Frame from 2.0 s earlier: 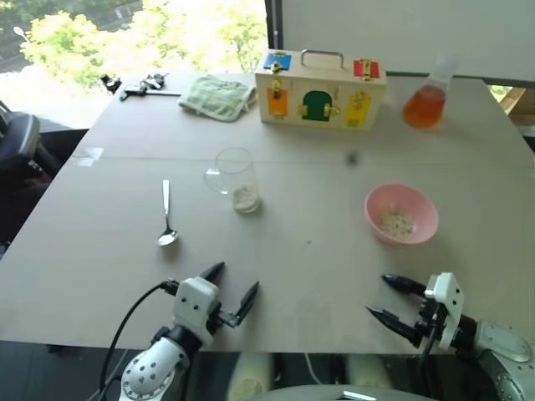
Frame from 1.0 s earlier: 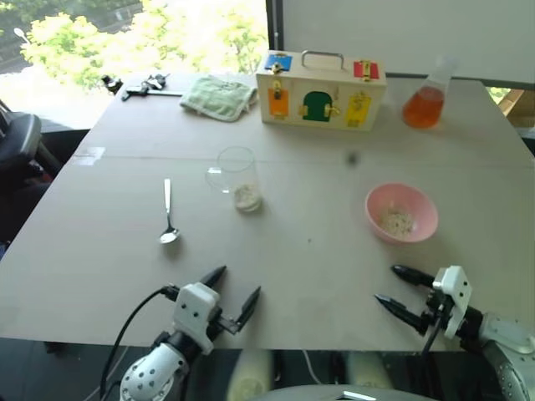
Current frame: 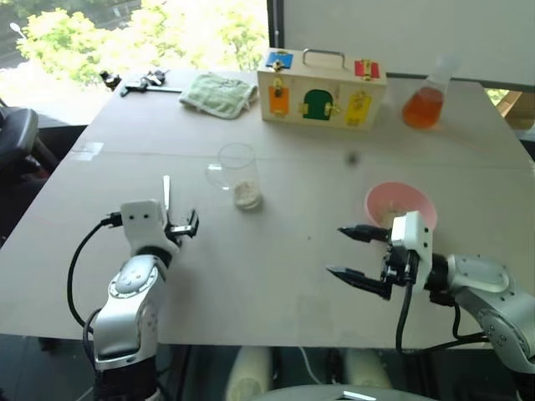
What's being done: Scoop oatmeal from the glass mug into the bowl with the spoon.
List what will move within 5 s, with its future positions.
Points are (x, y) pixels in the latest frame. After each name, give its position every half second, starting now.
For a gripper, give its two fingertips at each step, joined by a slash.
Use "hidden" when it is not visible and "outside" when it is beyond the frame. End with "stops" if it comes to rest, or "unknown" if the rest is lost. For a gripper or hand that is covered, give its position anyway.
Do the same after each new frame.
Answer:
metal spoon: (168, 218) (161, 210) (158, 227) (213, 260) (285, 242) (287, 241) (288, 237) (300, 223) (305, 215) (309, 209) (310, 170)
left gripper: (153, 209)/(194, 210) (150, 208)/(176, 206) (157, 225)/(162, 225) (212, 257)/(217, 259) (283, 241)/(286, 245) (284, 241)/(288, 244) (273, 232)/(280, 238) (219, 200)/(240, 212) (168, 168)/(191, 171) (180, 169)/(201, 178) (199, 164)/(214, 171)
right gripper: (326, 268)/(337, 229) (324, 267)/(335, 229) (324, 267)/(336, 229) (318, 256)/(331, 225) (303, 224)/(320, 214) (311, 207)/(321, 204) (310, 200)/(319, 197) (326, 185)/(335, 182) (334, 176)/(343, 173) (337, 171)/(347, 168) (339, 126)/(349, 123)

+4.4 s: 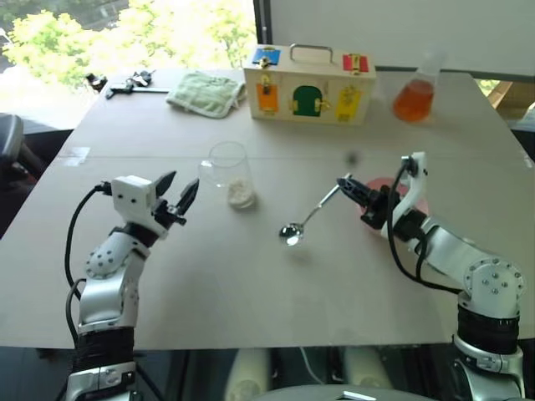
metal spoon: (308, 217) (309, 178) (310, 138) (294, 110) (294, 133) (294, 156) (297, 173) (308, 162) (327, 150) (343, 140) (353, 132)
glass mug: (237, 179) (243, 177) (249, 176) (262, 176) (271, 178) (281, 180) (289, 180) (289, 181) (298, 180) (308, 177) (315, 173)
left gripper: (176, 170)/(199, 179) (195, 165)/(211, 173) (213, 160)/(223, 166) (237, 157)/(242, 162) (249, 156)/(253, 161) (260, 155)/(264, 160) (269, 155)/(273, 160) (269, 155)/(272, 160) (275, 158)/(280, 161) (283, 156)/(288, 159) (289, 154)/(293, 157)
right gripper: (337, 180)/(346, 177) (338, 135)/(348, 132) (340, 91)/(350, 88) (319, 56)/(330, 53) (316, 86)/(326, 82) (313, 116)/(322, 111) (314, 138)/(324, 134) (335, 126)/(345, 121) (361, 115)/(370, 110) (383, 107)/(392, 102) (400, 101)/(408, 96)

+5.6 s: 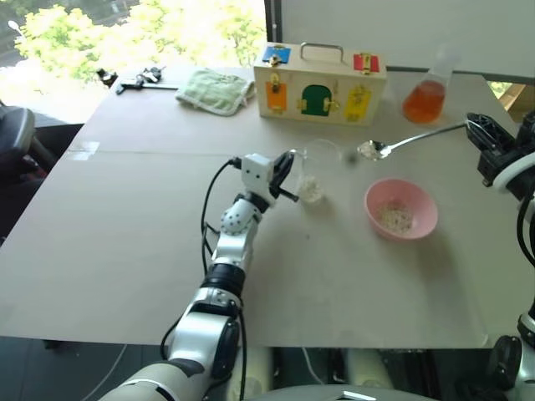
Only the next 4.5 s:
metal spoon: (405, 141) (429, 168) (438, 180) (436, 194) (434, 171) (360, 130) (322, 150) (283, 165) (276, 168) (277, 169)
glass mug: (316, 170) (318, 169) (320, 169) (322, 170) (322, 170) (322, 170) (300, 170) (273, 171) stops
left gripper: (291, 150)/(295, 154) (293, 149)/(297, 153) (295, 150)/(299, 153) (297, 150)/(301, 154) (296, 150)/(300, 154) (297, 150)/(301, 154) (274, 153)/(279, 156) (248, 157)/(254, 160) (223, 169)/(248, 178) (209, 172)/(244, 187)
right gripper: (466, 121)/(469, 114) (475, 145)/(480, 137) (464, 147)/(472, 141) (442, 156)/(452, 150) (476, 135)/(487, 130) (401, 86)/(411, 81) (364, 95)/(373, 90) (337, 95)/(344, 90) (345, 114)/(354, 111) (353, 148)/(366, 141)

